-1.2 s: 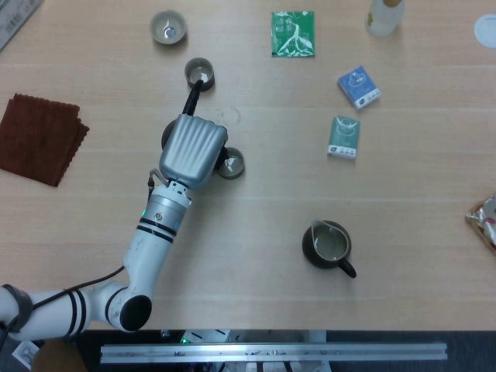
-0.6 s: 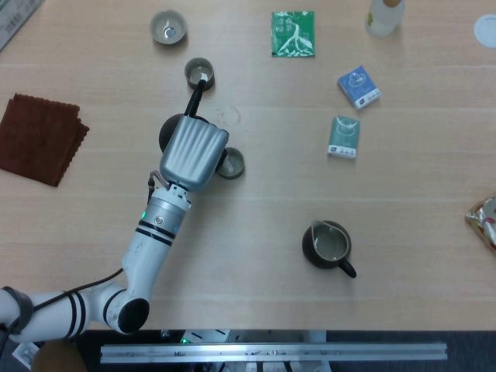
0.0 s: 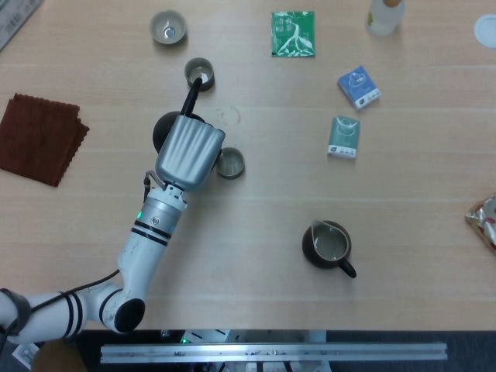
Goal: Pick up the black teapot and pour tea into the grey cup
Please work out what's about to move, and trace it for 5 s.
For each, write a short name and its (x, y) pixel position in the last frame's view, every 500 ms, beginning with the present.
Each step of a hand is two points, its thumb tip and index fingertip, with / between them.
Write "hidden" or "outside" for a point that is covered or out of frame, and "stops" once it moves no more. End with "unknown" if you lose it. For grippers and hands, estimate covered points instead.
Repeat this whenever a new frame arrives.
black teapot: (184, 139) (183, 139) (183, 140) (183, 145) (166, 141) (149, 144) (143, 146) (140, 147) (142, 148) (144, 151) (145, 152)
five-fingered robot hand: (199, 147)/(213, 145) (197, 147)/(212, 144) (196, 147)/(211, 143) (191, 147)/(208, 140) (165, 139)/(181, 132) (144, 140)/(158, 132) (137, 142)/(149, 134) (133, 143)/(145, 135) (135, 144)/(146, 135) (137, 146)/(147, 136) (137, 149)/(148, 136)

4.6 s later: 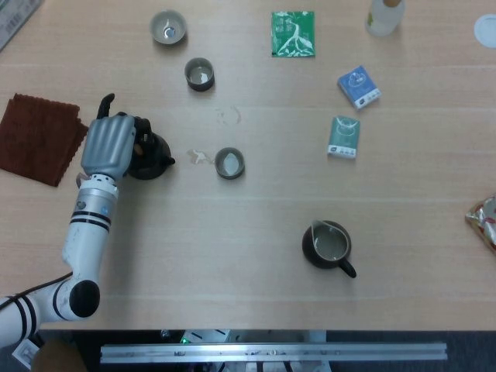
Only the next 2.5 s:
five-fingered robot hand: (137, 146)/(146, 136) (137, 149)/(148, 136) (135, 150)/(155, 114) (127, 152)/(135, 101) (84, 176)/(86, 128) (53, 193)/(53, 149)

